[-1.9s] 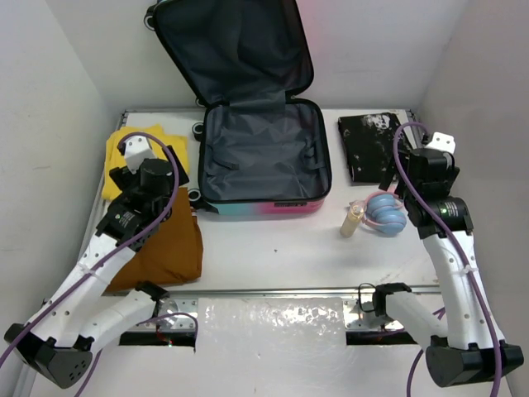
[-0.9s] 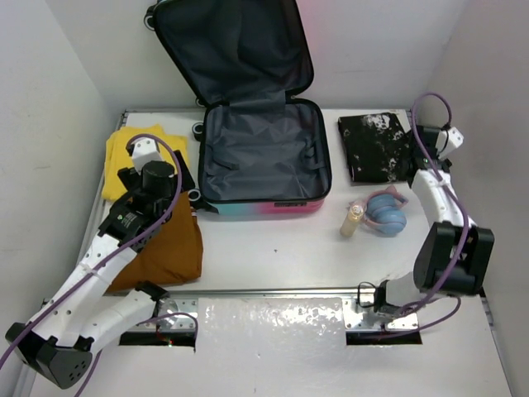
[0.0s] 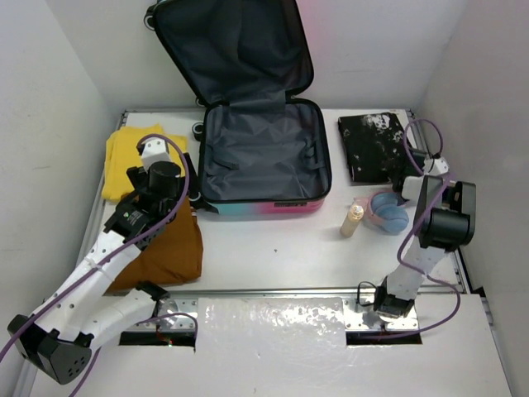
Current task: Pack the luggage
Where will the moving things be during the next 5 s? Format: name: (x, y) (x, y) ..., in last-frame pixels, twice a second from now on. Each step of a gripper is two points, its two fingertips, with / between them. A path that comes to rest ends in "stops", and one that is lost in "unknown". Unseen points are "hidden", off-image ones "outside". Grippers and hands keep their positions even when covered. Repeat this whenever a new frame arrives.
black and white patterned garment: (375, 148) (372, 144) (364, 142) (357, 137) (354, 135) (354, 136) (354, 137) (352, 135) (351, 134) (349, 133) (335, 113)
robot's left gripper: (156, 182)/(191, 173) (157, 182)/(191, 174) (159, 182)/(193, 175) (168, 184)/(202, 178) (193, 152)/(225, 145) (296, 123)/(322, 133) (336, 137)/(348, 163) (343, 133)/(354, 159) (349, 150)/(350, 152) (346, 138)/(348, 141) (330, 90)/(333, 90)
robot's right gripper: (393, 167)/(406, 189) (396, 162)/(402, 178) (386, 170)/(386, 171) (376, 159)/(376, 160) (375, 139)/(375, 140) (373, 136)/(373, 137) (372, 137)/(372, 138) (365, 135)/(365, 136) (363, 136)/(363, 137) (354, 95)/(359, 120) (356, 86)/(372, 103)

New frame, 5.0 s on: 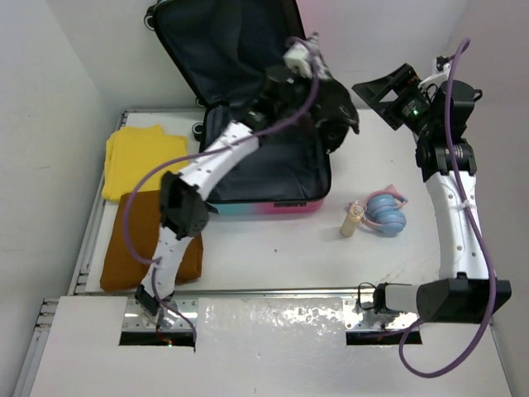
black and white patterned garment: (333, 110) (271, 124) (291, 130) (281, 141) (284, 145) (289, 141) (268, 154) (256, 162) stops
robot's left gripper: (324, 86)/(327, 87) (265, 105)/(267, 104) (285, 111)/(286, 110) (260, 135)/(262, 134) (278, 131)/(280, 129) (288, 121)/(289, 120) (247, 146)/(250, 143) (198, 151)/(225, 143) (231, 159)/(245, 157) (224, 169)/(248, 165) (128, 142)/(157, 120)
robot's right gripper: (356, 87)/(372, 103) (350, 103)/(367, 117) (348, 113)/(365, 127) (347, 115)/(365, 129) (347, 116)/(364, 129) (347, 117)/(364, 131) (346, 118)/(364, 132) (322, 124)/(344, 133) (276, 153)/(285, 152) (271, 173)/(279, 172) (237, 164)/(264, 156)

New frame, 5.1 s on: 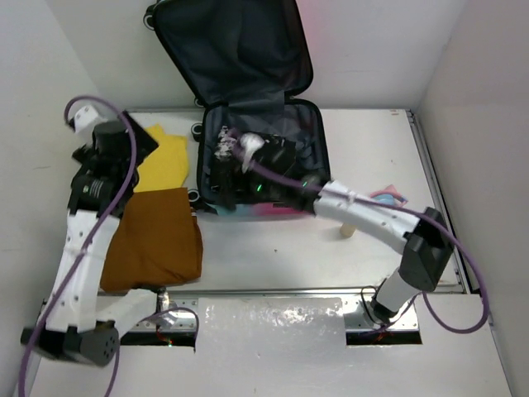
brown folded garment: (153, 239) (153, 239) (152, 239) (148, 237) (162, 230) (194, 214) (220, 180) (244, 159) (263, 156) stops
robot's left gripper: (114, 159)/(143, 136) (94, 190)/(127, 166) (106, 190)/(140, 169) (107, 189)/(141, 170) (84, 194)/(118, 169) (78, 196)/(111, 170) (82, 199)/(116, 174) (96, 197)/(129, 174) (121, 199)/(154, 182) (153, 186)/(184, 175) (155, 198)/(186, 188)
robot's right gripper: (219, 201)/(243, 189) (194, 256)/(219, 250) (172, 239)/(197, 238) (181, 233)/(182, 232) (179, 217)/(179, 216) (191, 180)/(191, 178) (229, 136)/(229, 134) (264, 110)/(264, 110) (256, 100)/(275, 76) (295, 138)/(324, 142) (292, 165)/(315, 177)

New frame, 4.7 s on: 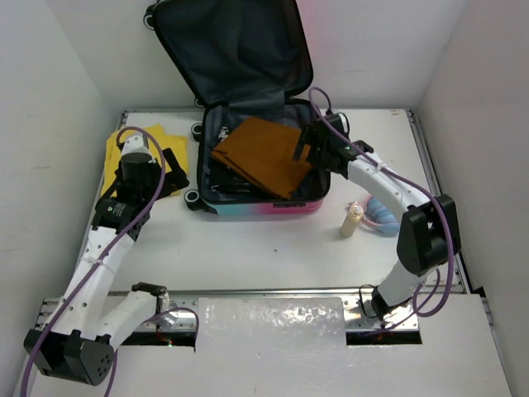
brown folded garment: (266, 156) (261, 153) (257, 151) (243, 143) (254, 136) (270, 139) (271, 141) (273, 136) (272, 135) (266, 138) (253, 141)
robot's left gripper: (153, 185)/(184, 173) (156, 199)/(186, 189) (157, 198)/(187, 188) (156, 197)/(187, 187) (156, 196)/(186, 186) (158, 196)/(188, 187) (147, 197)/(178, 185) stops
robot's right gripper: (296, 155)/(323, 164) (290, 168)/(311, 181) (289, 155)/(290, 155) (235, 135)/(236, 135) (264, 123)/(264, 123) (282, 143)/(304, 132) (249, 121)/(278, 107) (237, 165)/(258, 149) (248, 158)/(249, 157) (242, 148)/(243, 147) (225, 154)/(225, 153)

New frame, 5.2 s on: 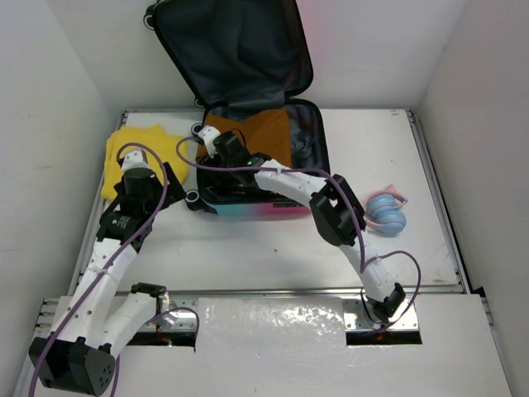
yellow folded garment: (145, 163) (145, 163) (145, 163) (145, 163) (145, 163) (146, 161) (148, 154) (140, 142) (157, 92) (225, 77) (292, 122)
robot's left gripper: (148, 197)/(178, 185) (146, 197)/(176, 184) (138, 198)/(169, 183) (133, 180)/(162, 162) (129, 206)/(140, 179) (134, 198)/(138, 172) (138, 185)/(138, 182) (124, 133)/(125, 130) (147, 85)/(147, 83) (220, 16)/(220, 14) (286, 95)/(286, 94)
robot's right gripper: (213, 174)/(227, 160) (209, 164)/(232, 147) (211, 167)/(227, 159) (217, 171)/(239, 159) (256, 163)/(281, 147) (262, 223)/(275, 202) (258, 221)/(271, 201) (268, 216)/(284, 197) (276, 212)/(296, 194) (294, 207)/(320, 194) (323, 202)/(354, 191)

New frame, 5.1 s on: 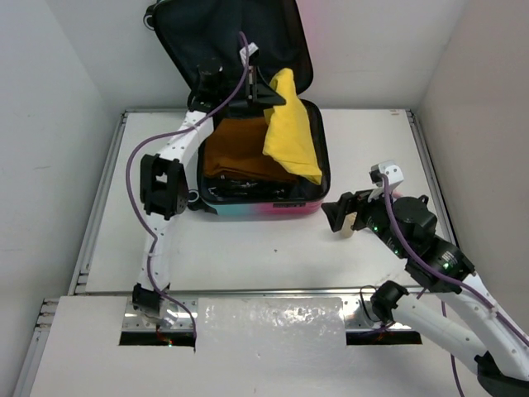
yellow folded garment: (292, 132) (274, 145) (260, 146) (260, 149) (260, 150) (258, 148) (255, 143) (255, 141) (254, 142) stops
robot's left gripper: (283, 102)/(283, 101) (249, 119)/(249, 118) (222, 127)/(224, 124) (190, 120)/(210, 110) (221, 136)/(237, 130) (234, 130)/(238, 129) (223, 128)/(228, 126) (205, 122)/(227, 116) (206, 104)/(231, 99) (231, 134)/(238, 132) (206, 114)/(233, 107)
robot's right gripper: (322, 203)/(353, 193) (313, 207)/(341, 194) (300, 210)/(326, 195) (286, 187)/(314, 178) (274, 132)/(299, 132) (277, 144)/(301, 145) (279, 125)/(279, 125) (276, 128)/(290, 125) (275, 132)/(289, 126) (263, 172)/(264, 172) (260, 160)/(283, 153)

